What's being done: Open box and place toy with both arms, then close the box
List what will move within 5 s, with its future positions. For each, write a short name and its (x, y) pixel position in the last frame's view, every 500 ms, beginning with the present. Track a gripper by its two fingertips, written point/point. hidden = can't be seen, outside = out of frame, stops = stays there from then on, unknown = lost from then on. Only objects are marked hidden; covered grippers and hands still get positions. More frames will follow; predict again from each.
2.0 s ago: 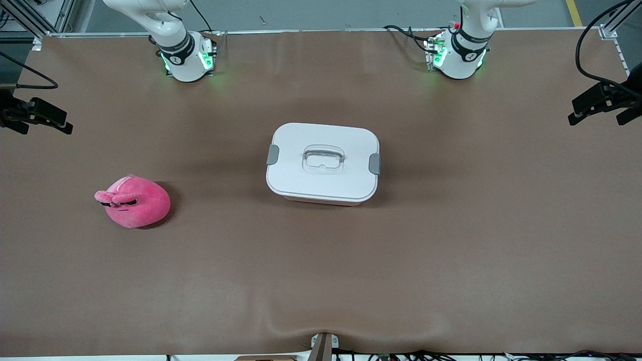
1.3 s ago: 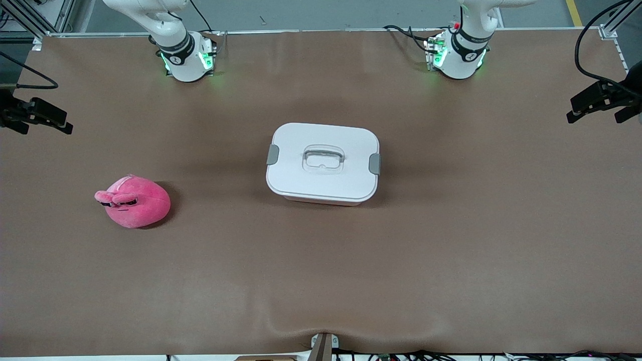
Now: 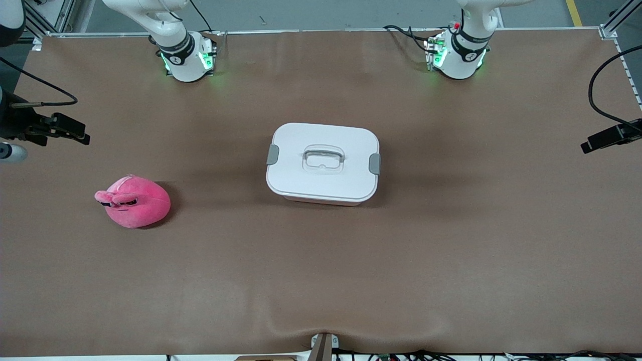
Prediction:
robot's left gripper: (585, 149)/(622, 140) (542, 160)/(570, 137) (493, 170)/(512, 140) (450, 177)/(462, 144) (415, 178)/(420, 144) (369, 173)/(372, 141) (340, 168)/(339, 138) (327, 163)/(325, 135) (322, 165)/(322, 138) (323, 167)/(324, 143) (322, 166)/(321, 145)
robot's right gripper: (48, 142)/(87, 141) (59, 153)/(97, 151) (78, 173)/(113, 169) (81, 189)/(113, 180) (88, 202)/(113, 181) (103, 208)/(115, 179) (121, 215)/(126, 185) (127, 214)/(131, 189) (126, 204)/(127, 200) stops

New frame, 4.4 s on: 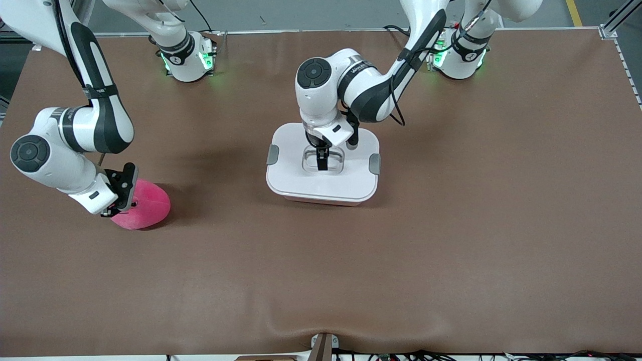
pink plush toy: (136, 204) (138, 204) (140, 204) (142, 205) (142, 205) (142, 205) (153, 201) (174, 192) (185, 187) (192, 184) (230, 169)
white box lid with grey handle: (323, 161) (323, 161) (323, 161) (323, 161) (323, 161) (324, 161) (323, 160) (321, 157) (330, 155) (369, 173) (418, 196)
robot's left gripper: (324, 167)/(324, 142) (322, 166)/(321, 145) (324, 166)/(323, 145) (324, 160)/(323, 151) (324, 158)/(324, 153) (323, 156)/(323, 155) (323, 156)/(323, 155) (321, 154)/(321, 152) (328, 147)/(328, 145) (369, 167)/(369, 164) (420, 192)/(420, 189)
robot's right gripper: (126, 204)/(127, 200) (124, 208)/(125, 204) (124, 204)/(125, 199) (121, 203)/(122, 199) (120, 203)/(122, 199) (122, 202)/(124, 198) (126, 200)/(128, 196) (155, 190)/(158, 186) (166, 182)/(169, 178) (177, 178)/(180, 174) (214, 162)/(218, 159)

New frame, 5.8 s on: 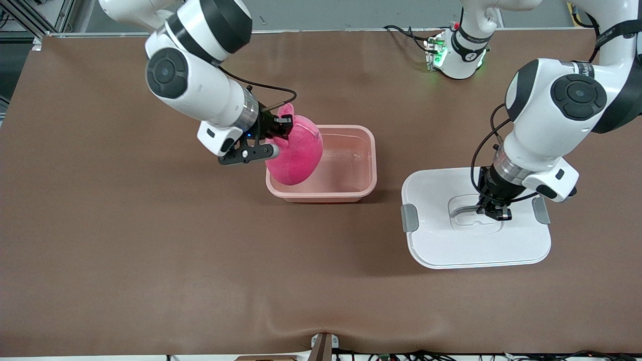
pink plush toy: (293, 148) (299, 155) (301, 161) (305, 166) (315, 166) (321, 166) (314, 166) stops
white box lid with grey handle: (475, 217) (475, 216) (474, 215) (473, 214) (472, 214) (472, 214) (472, 214) (462, 210) (435, 201) (408, 192) (370, 174)
robot's left gripper: (480, 212)/(479, 210) (480, 212)/(479, 209) (478, 211)/(478, 208) (478, 211)/(478, 208) (478, 211)/(477, 208) (478, 210)/(477, 208) (477, 210)/(477, 208) (477, 210)/(477, 208) (462, 207)/(461, 204) (417, 191)/(417, 189) (372, 170)/(373, 168)
robot's right gripper: (282, 136)/(286, 136) (290, 145)/(294, 144) (293, 156)/(298, 156) (295, 168)/(299, 167) (322, 166)/(325, 165) (341, 168)/(345, 167) (337, 175)/(353, 172) (312, 181)/(342, 177) (229, 206)/(261, 201) (120, 198)/(150, 188) (53, 157)/(89, 148)

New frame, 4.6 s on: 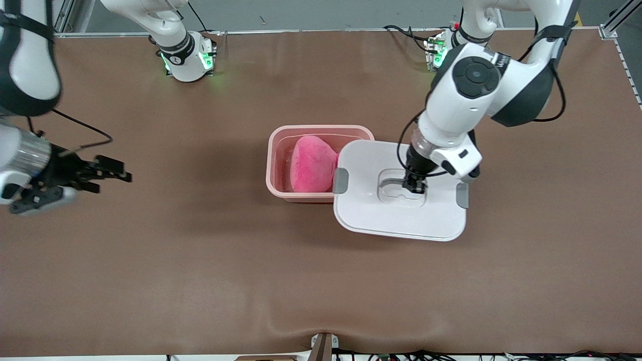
white box lid with grey handle: (401, 190) (360, 168) (342, 157) (331, 155) (327, 158) (324, 161) stops
robot's left gripper: (404, 186)/(404, 184) (364, 165)/(364, 163) (343, 154)/(343, 152) (332, 150)/(332, 148) (326, 154)/(326, 152) (324, 155)/(324, 153) (322, 155)/(322, 154) (321, 154)/(321, 152) (321, 155)/(321, 153) (321, 155)/(321, 152) (318, 161)/(317, 142)
robot's right gripper: (98, 188)/(128, 178) (48, 144)/(85, 137) (47, 131)/(85, 127) (36, 122)/(76, 119) (26, 106)/(67, 107) (33, 114)/(73, 115) (31, 121)/(71, 122) (29, 126)/(69, 126) (29, 129)/(69, 130) (41, 126)/(78, 128) (34, 130)/(72, 131)

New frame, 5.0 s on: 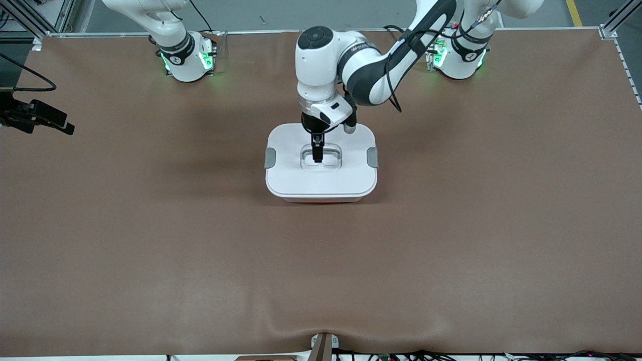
robot's left gripper: (318, 161)/(318, 142) (327, 161)/(328, 136) (364, 183)/(369, 154) (408, 202)/(418, 172) (453, 210)/(471, 182) (505, 185)/(530, 159) (551, 155)/(588, 137) (588, 110)/(637, 102) (590, 99)/outside (577, 115)/(622, 117) (568, 121)/(616, 120)

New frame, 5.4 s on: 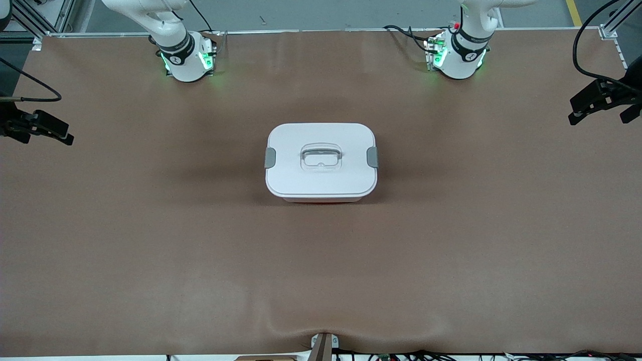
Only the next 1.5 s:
robot's left gripper: (572, 122)/(620, 120) (569, 125)/(617, 123) (569, 126)/(613, 125) (564, 126)/(609, 125)

